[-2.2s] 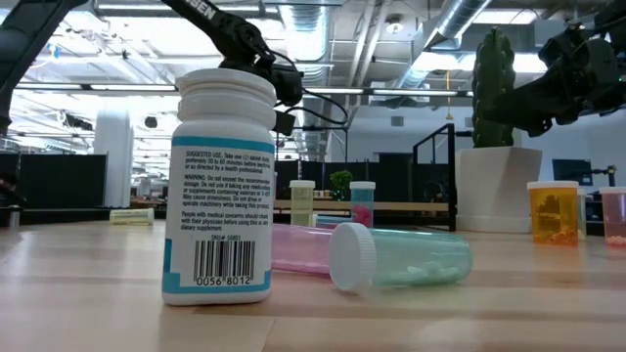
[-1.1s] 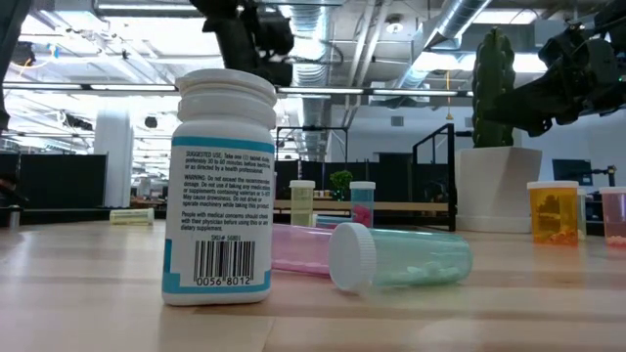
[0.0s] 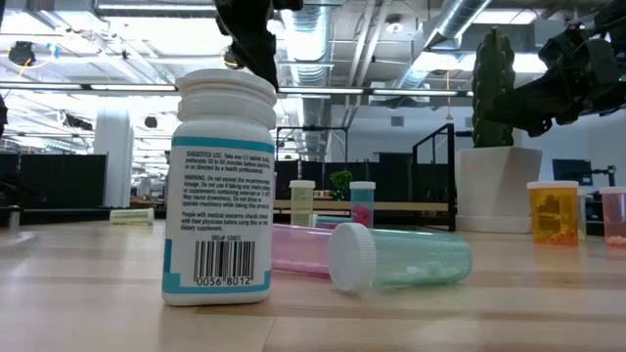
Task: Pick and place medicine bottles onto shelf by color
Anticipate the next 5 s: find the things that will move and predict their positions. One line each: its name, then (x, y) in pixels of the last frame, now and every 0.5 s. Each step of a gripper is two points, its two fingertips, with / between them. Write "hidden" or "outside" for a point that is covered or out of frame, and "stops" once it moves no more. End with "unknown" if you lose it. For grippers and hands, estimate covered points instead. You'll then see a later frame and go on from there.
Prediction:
robot's left gripper: (272, 86)/(270, 75) (271, 87)/(266, 71) (297, 70)/(290, 43) (267, 59)/(256, 32) (263, 59)/(254, 36) (261, 55)/(252, 31) (256, 61)/(246, 38) (233, 77)/(225, 57) (225, 79)/(218, 59) stops
robot's right gripper: (490, 104)/(481, 118) (487, 98)/(478, 111) (500, 9)/(488, 36) (492, 11)/(485, 41) (447, 9)/(445, 37) outside/(384, 20) (373, 35)/(379, 62) (366, 106)/(364, 118) (358, 173)/(352, 174) (355, 186)/(353, 186) (359, 203)/(359, 202)

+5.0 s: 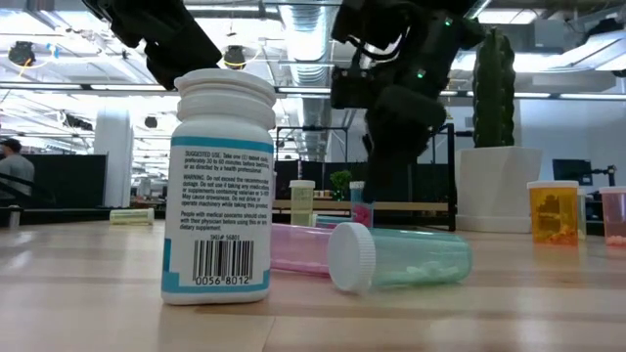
blue bottle with pink pills: (362, 205) (365, 192) (368, 178) (371, 164) (383, 171) (373, 165) (360, 166) (354, 176) (348, 184) (344, 187) (342, 187)
robot's left gripper: (224, 83)/(218, 64) (223, 84)/(217, 66) (224, 84)/(217, 65) (230, 86)/(226, 69) (239, 93)/(237, 79) (242, 94)/(240, 79) (255, 91)/(253, 75) (254, 105)/(252, 89) stops
robot's right gripper: (363, 202)/(362, 200) (358, 205)/(358, 204) (367, 187)/(366, 188) (366, 156)/(372, 158) (375, 163)/(381, 165) (361, 152)/(367, 153) (349, 161)/(358, 163) (345, 173)/(353, 174) (342, 174)/(349, 174) (334, 184)/(341, 183) (334, 184)/(343, 183)

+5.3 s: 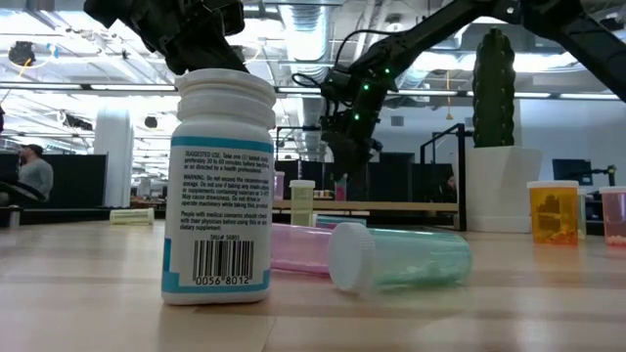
pale yellow pill bottle: (302, 204) (302, 204) (302, 204) (302, 204) (302, 204) (302, 204) (302, 204) (302, 204) (315, 187) (352, 156) (366, 179)
robot's left gripper: (253, 105)/(252, 88) (251, 103)/(248, 85) (231, 110)/(229, 90) (233, 92)/(232, 72) (220, 87)/(219, 66) (204, 80)/(203, 60) (193, 81)/(192, 62) (193, 82)/(192, 64) (195, 82)/(194, 64) (199, 81)/(201, 64) (200, 81)/(202, 66)
robot's right gripper: (334, 178)/(346, 178) (351, 162)/(361, 162) (379, 168)/(379, 168) (391, 177)/(398, 184) (335, 151)/(343, 162) (302, 162)/(309, 170) (292, 182)/(301, 188) (295, 185)/(300, 189) (299, 166)/(303, 171) (346, 136)/(353, 139) (361, 167)/(371, 169)

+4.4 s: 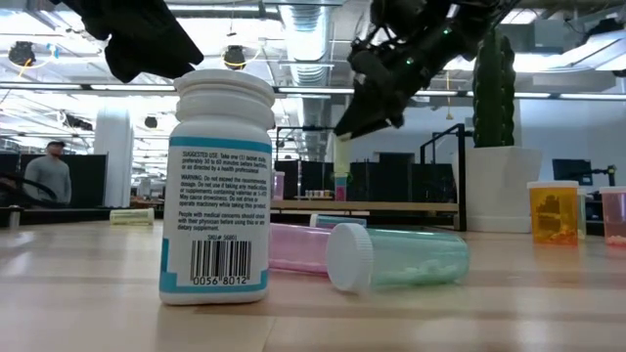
pale yellow pill bottle: (342, 154) (365, 174) (367, 185) stops
robot's right gripper: (336, 132)/(341, 137) (361, 159)/(371, 161) (358, 173)/(369, 174) (360, 173)/(371, 174) (357, 170)/(374, 171) (363, 131)/(378, 137) (440, 111)/(450, 134) (622, 137)/outside (602, 145)/(610, 145) (615, 183)/(622, 179) (599, 190)/(607, 187)

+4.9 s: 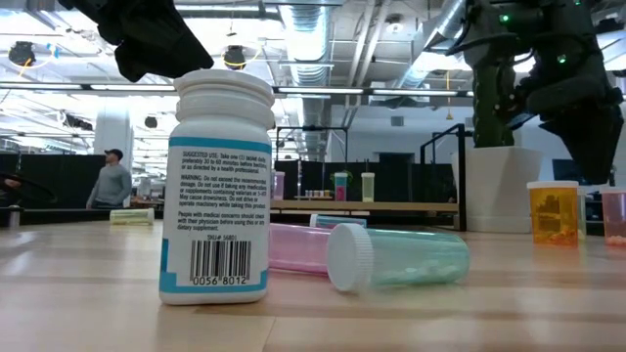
pink bottle with orange pills: (617, 217) (619, 217) (609, 200) (544, 136) (475, 131) (413, 144) (413, 173) (413, 187) (399, 187) (390, 187) (388, 188)
large orange pill bottle: (554, 213) (554, 213) (550, 213) (534, 212) stops
robot's left gripper: (208, 83)/(211, 69) (206, 84)/(209, 70) (206, 84)/(209, 71) (206, 84)/(209, 71) (201, 81)/(202, 66) (199, 85)/(200, 73) (196, 94)/(199, 84) (194, 98)/(198, 89) stops
robot's right gripper: (598, 185)/(606, 183) (616, 208)/(624, 203) (619, 198)/(624, 197) (539, 112)/(549, 119) (472, 121)/(473, 122) (417, 139)/(416, 138) (418, 168)/(416, 164) (418, 182)/(414, 177) (404, 182)/(397, 178) (397, 182)/(389, 177) (398, 182)/(387, 177)

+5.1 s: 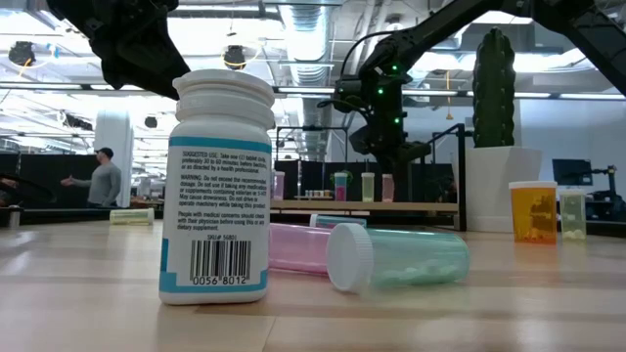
pale green bottle with white pills: (572, 214) (572, 214) (572, 214) (572, 214) (572, 214) (572, 214) (572, 214) (572, 214) (571, 213) (556, 201) (486, 144)
robot's left gripper: (192, 101)/(197, 92) (192, 101)/(198, 92) (192, 99)/(198, 90) (191, 98)/(197, 88) (190, 98)/(196, 88) (203, 82)/(208, 70) (205, 80)/(210, 68) (203, 84)/(208, 72) (204, 87)/(209, 78) stops
robot's right gripper: (397, 182)/(387, 177) (396, 182)/(384, 176) (395, 175)/(384, 168) (400, 138)/(396, 134) (443, 72)/(439, 78) (583, 120)/(567, 119) (595, 179)/(574, 170) (580, 197)/(566, 193) (572, 205)/(564, 203) (562, 190)/(557, 191) (479, 123)/(480, 128)

